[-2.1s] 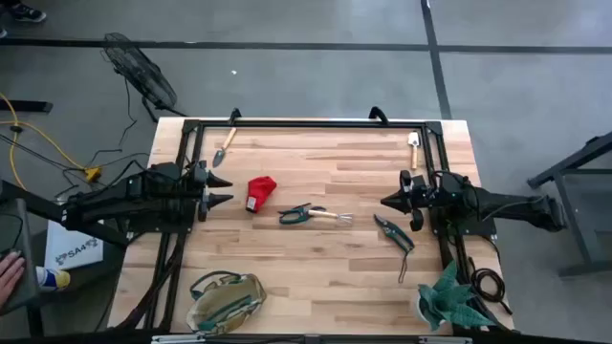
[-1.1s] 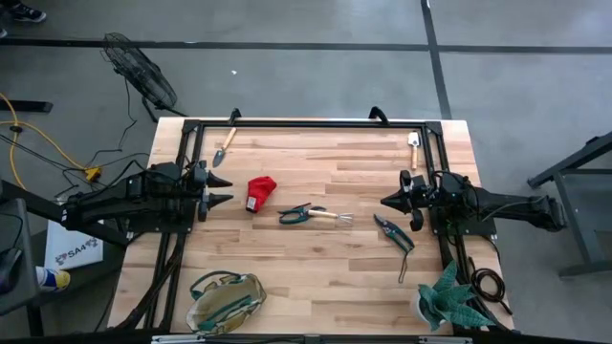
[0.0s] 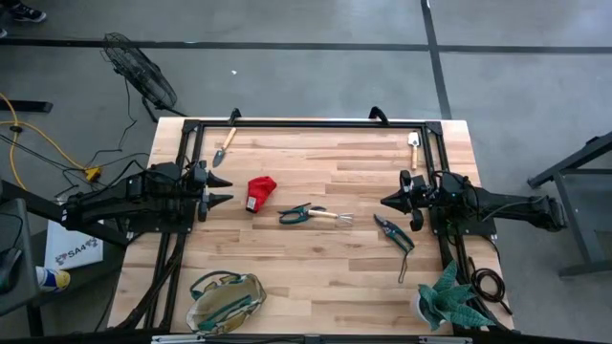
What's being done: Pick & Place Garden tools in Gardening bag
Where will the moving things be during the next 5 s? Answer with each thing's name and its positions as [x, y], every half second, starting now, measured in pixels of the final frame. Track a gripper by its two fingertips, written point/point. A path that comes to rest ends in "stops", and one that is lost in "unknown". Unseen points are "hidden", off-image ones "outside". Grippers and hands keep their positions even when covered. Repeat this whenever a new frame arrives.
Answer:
red gardening glove: [259, 192] [259, 192] [259, 192] [259, 192] [259, 192] [259, 192] [258, 193] [257, 195] [255, 196] [237, 213] [221, 236]
robot's left gripper: [233, 185]/[233, 197] [232, 183]/[233, 194] [236, 180]/[237, 190] [250, 184]/[253, 191] [241, 195]/[249, 200] [248, 185]/[263, 194] [249, 190]/[264, 199] [249, 195]/[261, 201] [247, 201]/[249, 202] [230, 215]/[231, 216] [207, 241]/[207, 242]

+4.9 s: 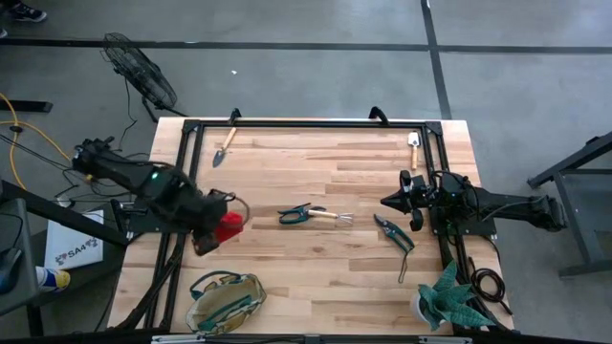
red gardening glove: [223, 229] [212, 264] [220, 291] [226, 299] [225, 302] [223, 289] [225, 292] [227, 287] [229, 286] [229, 289] [229, 291]
robot's left gripper: [212, 234]/[212, 236] [200, 271]/[200, 273] [206, 300]/[206, 302] [213, 311]/[214, 312] [210, 303]/[210, 304] [207, 296]/[208, 297] [209, 301]/[210, 303] [213, 293]/[214, 295] [212, 287]/[217, 298] [207, 286]/[215, 302] [221, 263]/[227, 281]

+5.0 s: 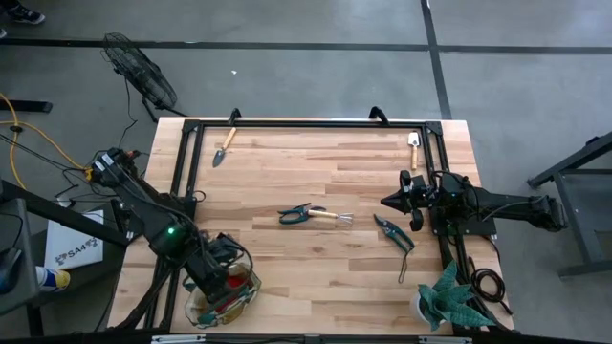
red gardening glove: [229, 291] [228, 291] [228, 291] [228, 291] [233, 268] [241, 236] [249, 205] [249, 194] stops
beige and green gardening bag: [222, 294] [222, 295] [221, 295] [221, 296] [226, 274] [234, 243] [242, 212] [244, 201] stops
robot's left gripper: [219, 265]/[225, 282] [230, 258]/[236, 276] [229, 257]/[232, 270] [231, 263]/[231, 264] [231, 248]/[231, 249] [243, 216]/[243, 216] [250, 182]/[250, 182] [258, 178]/[258, 178] [258, 178]/[257, 180] [260, 163]/[255, 179] [283, 189]/[284, 206]

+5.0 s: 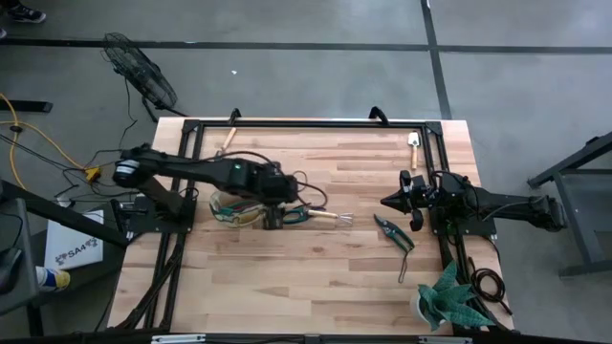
small wooden-handled rake: [330, 216] [330, 216] [330, 216] [330, 216] [330, 216] [330, 216] [330, 212] [330, 207] [330, 202] [333, 198] [338, 196]
robot's left gripper: [285, 191]/[285, 208] [315, 206]/[315, 222] [323, 201]/[322, 216] [314, 205]/[312, 219] [314, 208]/[312, 217] [312, 211]/[312, 215] [309, 207]/[308, 211] [318, 191]/[315, 194] [322, 181]/[319, 182] stops
robot's right gripper: [380, 202]/[380, 202] [380, 202]/[380, 202] [380, 202]/[380, 202] [380, 202]/[380, 202] [380, 202]/[380, 202] [380, 202]/[380, 202] [380, 202]/[380, 202] [380, 202]/[380, 202] [379, 197]/[379, 197] [380, 186]/[380, 186] [381, 184]/[381, 184]

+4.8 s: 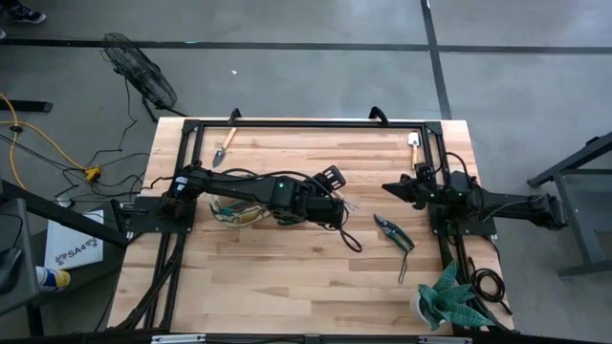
small wooden-handled rake: [338, 196] [338, 196] [337, 196] [337, 196] [337, 196] [336, 192] [335, 188] [334, 184] [337, 177] [339, 170] [339, 167]
robot's left gripper: [325, 178]/[322, 180] [325, 178]/[322, 180] [325, 178]/[322, 180] [325, 178]/[321, 180] [324, 179]/[321, 180] [324, 179]/[321, 181] [313, 175]/[311, 178] [283, 179]/[285, 183] [293, 164]/[297, 167] [317, 152]/[334, 164] [323, 145]/[341, 155]
robot's right gripper: [381, 186]/[381, 186] [383, 183]/[383, 183] [371, 188]/[370, 186] [341, 203]/[342, 191] [331, 203]/[332, 194] [332, 200]/[332, 197] [331, 198]/[331, 195] [329, 188]/[329, 185] [329, 167]/[330, 164] [328, 164]/[329, 160] [330, 160]/[331, 156]

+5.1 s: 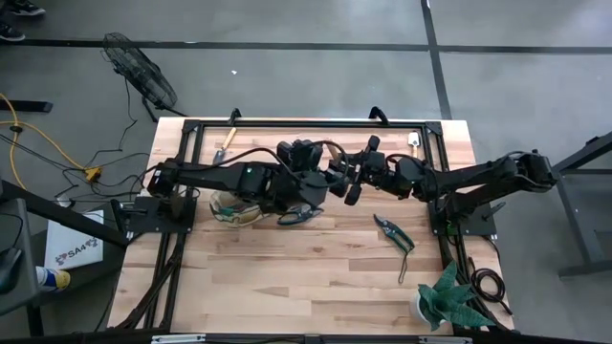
small wooden-handled rake: [339, 166] [338, 160] [338, 160] [337, 160] [336, 160] [331, 160] [315, 161] hidden hidden hidden hidden
robot's left gripper: [323, 142]/[341, 151] [326, 137]/[341, 142] [335, 142]/[338, 144] [335, 143]/[339, 145] [335, 142]/[338, 144] [330, 138]/[333, 141] [293, 147]/[297, 149] [281, 175]/[285, 177] [269, 213]/[273, 214] [260, 213]/[264, 213] [254, 196]/[258, 197]
robot's right gripper: [330, 159]/[331, 155] [330, 158]/[331, 154] [330, 157]/[332, 154] [330, 157]/[331, 154] [331, 156]/[332, 152] [328, 163]/[333, 153] [338, 170]/[345, 156] [344, 164]/[351, 153] [343, 173]/[349, 161] [342, 187]/[345, 174] [343, 189]/[346, 175]

